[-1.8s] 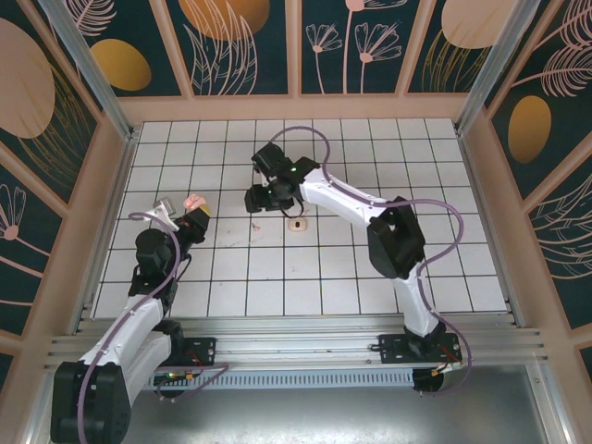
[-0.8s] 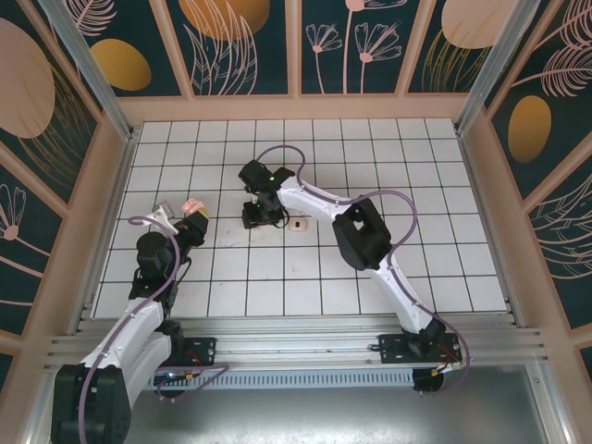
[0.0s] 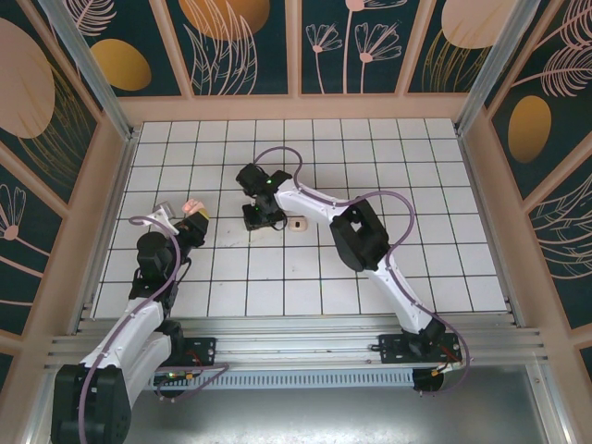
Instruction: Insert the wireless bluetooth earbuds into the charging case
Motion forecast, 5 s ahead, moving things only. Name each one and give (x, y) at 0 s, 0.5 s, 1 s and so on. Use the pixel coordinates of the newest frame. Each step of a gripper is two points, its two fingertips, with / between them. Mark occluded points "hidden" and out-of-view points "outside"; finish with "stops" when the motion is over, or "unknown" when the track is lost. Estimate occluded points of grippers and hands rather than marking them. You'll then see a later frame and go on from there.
robot's right gripper: (253, 227)/(261, 225) (260, 235)/(266, 233) (281, 247)/(286, 245) (293, 258)/(297, 253) (299, 268)/(302, 263) (289, 265)/(295, 255) (284, 265)/(292, 257) (289, 270)/(296, 262) (290, 280)/(295, 273) (287, 264)/(297, 260) (300, 266)/(310, 271)

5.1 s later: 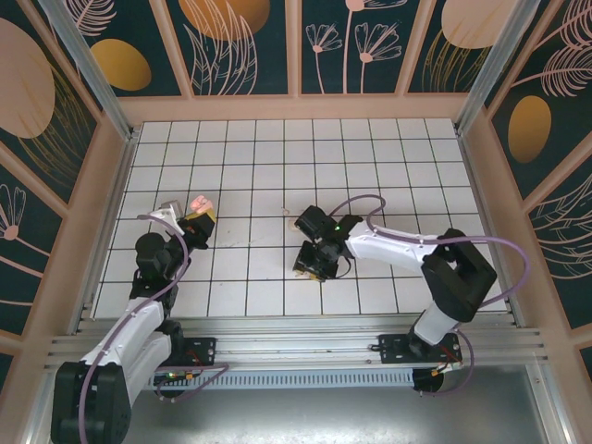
pink earbud: (302, 272) (300, 271) (297, 270) (297, 270) (296, 269) (296, 269) (301, 268) (330, 270) (345, 269) stops
robot's right gripper: (301, 271)/(311, 276) (295, 272)/(305, 277) (290, 261)/(301, 266) (297, 267)/(306, 270) (297, 265)/(304, 268) (296, 267)/(301, 268) (302, 264)/(307, 266) (330, 267)/(335, 267) (346, 266)/(352, 266) (340, 248)/(352, 251) (343, 259)/(354, 263)

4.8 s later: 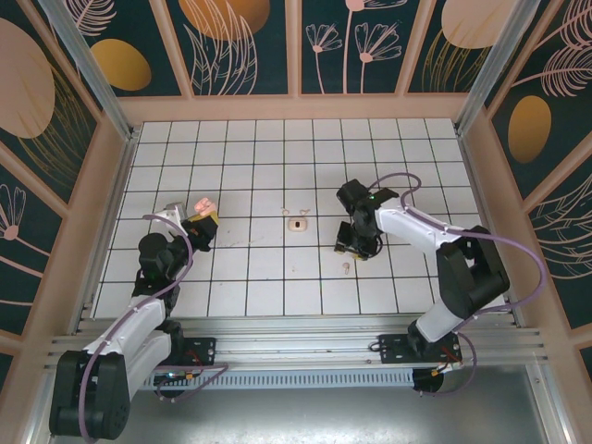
round pink charging case: (205, 207) (206, 208) (205, 208) (213, 208) (222, 191) (236, 189) (242, 196) stops
pink earbud: (346, 267) (346, 267) (350, 270) hidden hidden hidden (277, 192) (263, 194) (251, 196) (247, 197) (243, 198)
robot's left gripper: (210, 213)/(213, 213) (211, 214)/(214, 214) (211, 214)/(214, 214) (212, 215)/(216, 215) (227, 202)/(230, 204) (236, 193)/(240, 196) (242, 200)/(245, 204) (246, 205)/(249, 209) stops
robot's right gripper: (342, 252)/(354, 256) (343, 261)/(353, 264) (346, 267)/(353, 269) (346, 264)/(352, 266) (333, 220)/(338, 221) (312, 183)/(316, 183) (283, 190)/(286, 188) (271, 192)/(274, 188) (250, 195)/(253, 191) (248, 198)/(250, 194) (245, 199)/(248, 195)

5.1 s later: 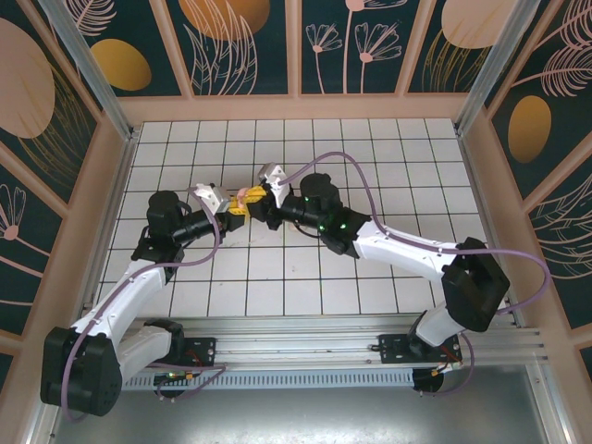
round pink charging case: (243, 198) (244, 198) (253, 205) (254, 209) (256, 213) (267, 189) hidden hidden hidden hidden hidden
pink earbud: (243, 198) hidden (254, 206) hidden hidden hidden hidden hidden hidden hidden hidden
robot's left gripper: (248, 204)/(250, 208) (247, 204)/(250, 209) (254, 211)/(256, 215) (258, 214)/(259, 219) (258, 215)/(260, 220) (262, 196)/(264, 200) (308, 184)/(312, 186) (333, 194)/(337, 195) (332, 211)/(336, 211) (338, 207)/(341, 208) (334, 207)/(341, 208)
robot's right gripper: (245, 199)/(248, 195) (239, 204)/(246, 193) (264, 197)/(272, 181) (254, 207)/(258, 192) (264, 218)/(263, 204) (307, 185)/(317, 181) (361, 194)/(373, 199) (370, 206)/(383, 212) (371, 210)/(383, 216) stops

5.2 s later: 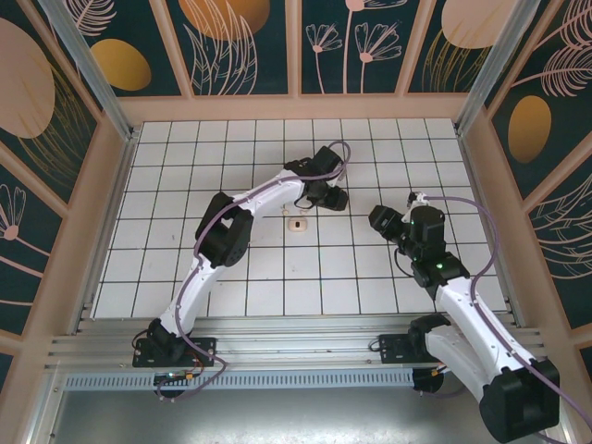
robot's left gripper: (330, 203)/(341, 206) (318, 198)/(331, 202) (292, 189)/(310, 193) (285, 210)/(307, 212) (288, 216)/(310, 218) (285, 222)/(307, 225) (287, 224)/(306, 226) (284, 223)/(299, 226) (280, 215)/(294, 220) (281, 213)/(293, 223) (286, 214)/(296, 227)
robot's right gripper: (374, 210)/(387, 216) (376, 210)/(388, 216) (368, 211)/(380, 217) (360, 209)/(371, 215) (359, 207)/(371, 213) (359, 207)/(371, 213) (358, 207)/(370, 213) (358, 206)/(369, 212) (337, 192)/(347, 196) (317, 189)/(325, 191) (300, 208)/(307, 207)

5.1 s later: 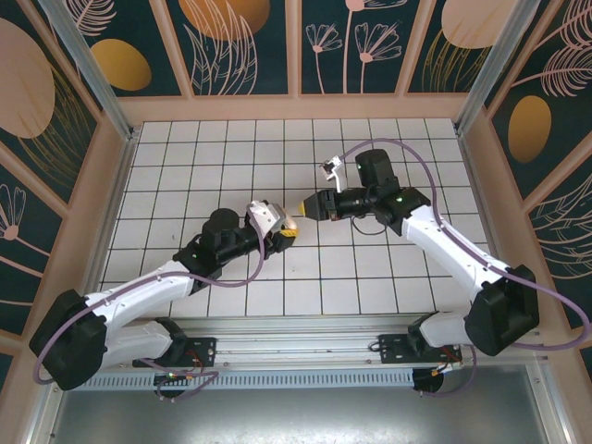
beige charging case: (289, 222) (288, 222) (286, 223) (287, 222) (294, 223) (301, 225) (303, 233) (303, 241) stops
robot's left gripper: (286, 215)/(296, 229) (285, 214)/(295, 228) (285, 214)/(295, 229) (284, 213)/(295, 231) (281, 206)/(293, 230) (286, 222)/(291, 246) (292, 231)/(294, 251) (295, 239)/(295, 253) (295, 241)/(295, 248) (294, 235)/(295, 240) (297, 238)/(297, 243)
robot's right gripper: (299, 210)/(307, 209) (289, 223)/(297, 220) (285, 226)/(292, 224) (287, 225)/(290, 224) (294, 222)/(297, 220) (307, 228)/(308, 224) (311, 244)/(311, 239) (307, 249)/(306, 244) (306, 249)/(305, 244) (314, 251)/(313, 232) (308, 247)/(308, 226)

